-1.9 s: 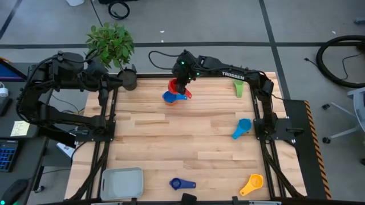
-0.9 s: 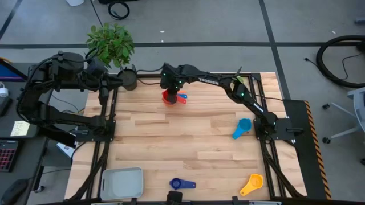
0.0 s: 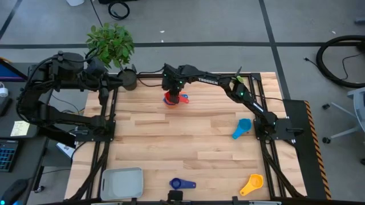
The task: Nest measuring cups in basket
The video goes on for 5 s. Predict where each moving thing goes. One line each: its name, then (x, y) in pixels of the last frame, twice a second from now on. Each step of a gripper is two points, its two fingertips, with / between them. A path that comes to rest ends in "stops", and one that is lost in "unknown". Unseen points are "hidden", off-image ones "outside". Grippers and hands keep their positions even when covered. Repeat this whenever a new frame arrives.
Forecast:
robot's right gripper: (171, 95)/(171, 94) (171, 96)/(171, 94) (171, 97)/(171, 95) (171, 94)/(171, 92) (170, 94)/(170, 93) (173, 96)/(173, 96) (173, 99)/(173, 96) (175, 99)/(175, 94) (181, 111)/(181, 109) (180, 116)/(180, 116) (183, 111)/(183, 111)

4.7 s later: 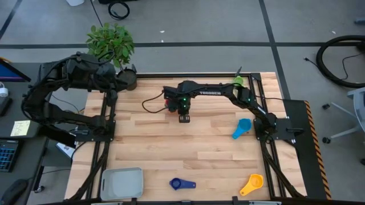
robot's left gripper: (128, 84)/(129, 87) (128, 84)/(129, 87) (124, 84)/(126, 86) (136, 86)/(137, 87) (147, 89)/(148, 89) (154, 93)/(154, 93) (160, 91)/(160, 91) (162, 94)/(162, 94) (166, 95)/(166, 95) (169, 97)/(169, 97) (169, 97)/(169, 97)
robot's right gripper: (182, 116)/(182, 116) (183, 107)/(183, 107) (185, 105)/(185, 105) (188, 95)/(188, 95) (203, 93)/(203, 93) (218, 94)/(218, 94) (203, 104)/(203, 104) (190, 105)/(190, 105) (189, 107)/(189, 107) (187, 99)/(187, 99) (189, 108)/(189, 108)

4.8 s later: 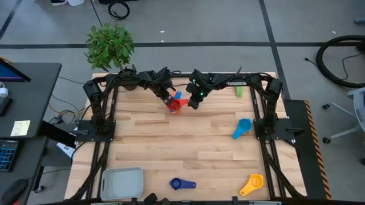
robot's left gripper: (168, 98)/(168, 98) (170, 99)/(170, 99) (172, 100)/(172, 100) (173, 101)/(173, 101) (166, 98)/(166, 98) (162, 98)/(162, 98) (164, 104)/(164, 104) stops
robot's right gripper: (188, 106)/(188, 106) (189, 108)/(189, 108) (182, 99)/(182, 99) (184, 99)/(184, 99) (197, 95)/(197, 95) (221, 99)/(222, 98) (229, 111)/(229, 107) (235, 125)/(234, 120) (247, 132)/(245, 127) (245, 133)/(244, 128) (242, 135)/(242, 130)

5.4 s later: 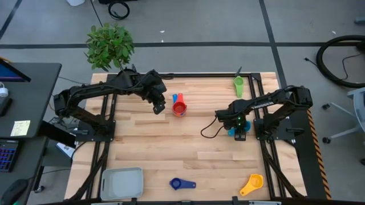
turquoise measuring cup: (241, 128) (232, 124) (223, 120) (218, 122) (216, 123) (214, 123) (213, 124) stops
robot's left gripper: (166, 103)/(166, 103) (166, 103)/(166, 103) (165, 99)/(165, 100) (162, 100)/(162, 100) (162, 100)/(162, 100) (162, 100)/(162, 100) (162, 100)/(162, 100) (163, 102)/(163, 102) (175, 108)/(175, 108) (192, 111)/(192, 115) (202, 116)/(200, 121)
robot's right gripper: (242, 135)/(242, 130) (236, 131)/(236, 130) (224, 124)/(224, 124) (215, 124)/(215, 124) (213, 128)/(213, 128) (207, 131)/(211, 129) (204, 131)/(208, 130) (207, 125)/(210, 124) (216, 119)/(216, 117) (226, 122)/(224, 120) (237, 121)/(233, 119)

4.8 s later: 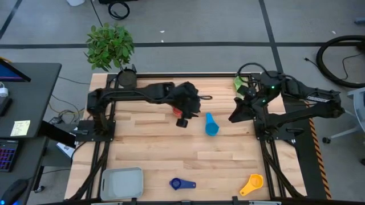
turquoise measuring cup: (212, 125) (212, 125) (212, 125) (211, 125) (211, 126) (209, 126) hidden hidden hidden hidden (181, 100)
robot's left gripper: (200, 112)/(199, 117) (206, 125)/(203, 128) (210, 130)/(207, 134) (210, 131)/(207, 134) (210, 129)/(207, 132) (209, 132)/(206, 135) (206, 132)/(205, 132) (204, 121)/(204, 122) (189, 105)/(188, 106) (186, 108)/(186, 109) (181, 110)/(181, 110)
robot's right gripper: (231, 123)/(229, 121) (243, 120)/(239, 118) (245, 120)/(241, 117) (245, 120)/(241, 117) (245, 120)/(241, 117) (247, 119)/(243, 117) stops

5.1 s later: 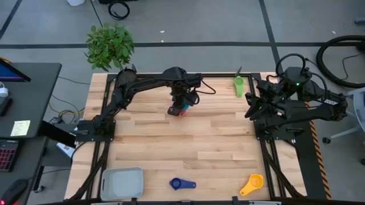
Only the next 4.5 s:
robot's left gripper: (181, 110)/(181, 111) (184, 107)/(184, 108) (181, 111)/(181, 111) (181, 112)/(181, 113) (181, 111)/(180, 114) (183, 104)/(182, 107) (179, 88)/(179, 92) (169, 97)/(168, 101) (163, 118)/(162, 122) (158, 124)/(158, 128)
robot's right gripper: (250, 120)/(245, 118) (250, 120)/(245, 118) (250, 120)/(245, 118) (250, 120)/(245, 118) (250, 119)/(245, 117) (249, 119)/(245, 117) (244, 122)/(240, 119) (249, 126)/(244, 122) (253, 137)/(248, 134) (254, 149)/(253, 147)

